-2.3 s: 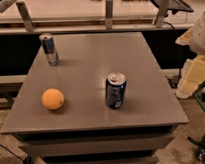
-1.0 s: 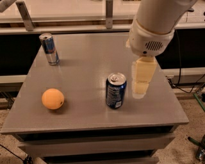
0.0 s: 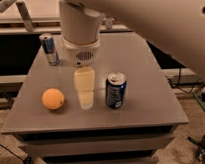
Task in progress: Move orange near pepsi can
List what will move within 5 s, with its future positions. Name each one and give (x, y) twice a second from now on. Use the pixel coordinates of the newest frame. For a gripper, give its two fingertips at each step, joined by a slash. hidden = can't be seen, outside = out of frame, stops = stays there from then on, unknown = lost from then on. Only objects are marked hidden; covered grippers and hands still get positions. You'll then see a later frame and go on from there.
orange: (53, 99) (53, 99) (53, 99) (53, 99) (53, 99) (53, 99) (53, 100) (54, 100) (61, 96) (76, 75) (90, 53)
robot gripper with yellow fingers: (87, 107)/(78, 55) (78, 111)/(70, 59) (74, 110)/(66, 63) (72, 109)/(64, 67) (68, 110)/(60, 72) (62, 113)/(54, 77) (54, 111)/(51, 90) (56, 110)/(52, 90) (63, 105)/(58, 85) (77, 85)/(72, 64) (91, 66)/(86, 43)

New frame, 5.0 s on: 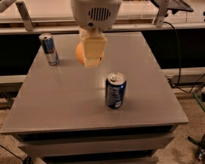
orange: (90, 53) (101, 55) (112, 56) (125, 66) (135, 73) (137, 79) (135, 85) (130, 90) (127, 93) (126, 94) (126, 95)
blue pepsi can: (116, 91) (116, 91) (116, 91) (113, 91) (112, 92) (112, 92) (111, 92) (110, 92) (107, 92) stops
robot gripper with yellow fingers: (91, 66)/(86, 43) (102, 67)/(97, 45) (114, 68)/(109, 46) (128, 77)/(123, 55) (137, 84)/(132, 62) (140, 90)/(134, 68) (137, 95)/(132, 75) (131, 101)/(128, 81) (128, 103)/(125, 83) (127, 105)/(124, 84) (127, 106)/(124, 84)

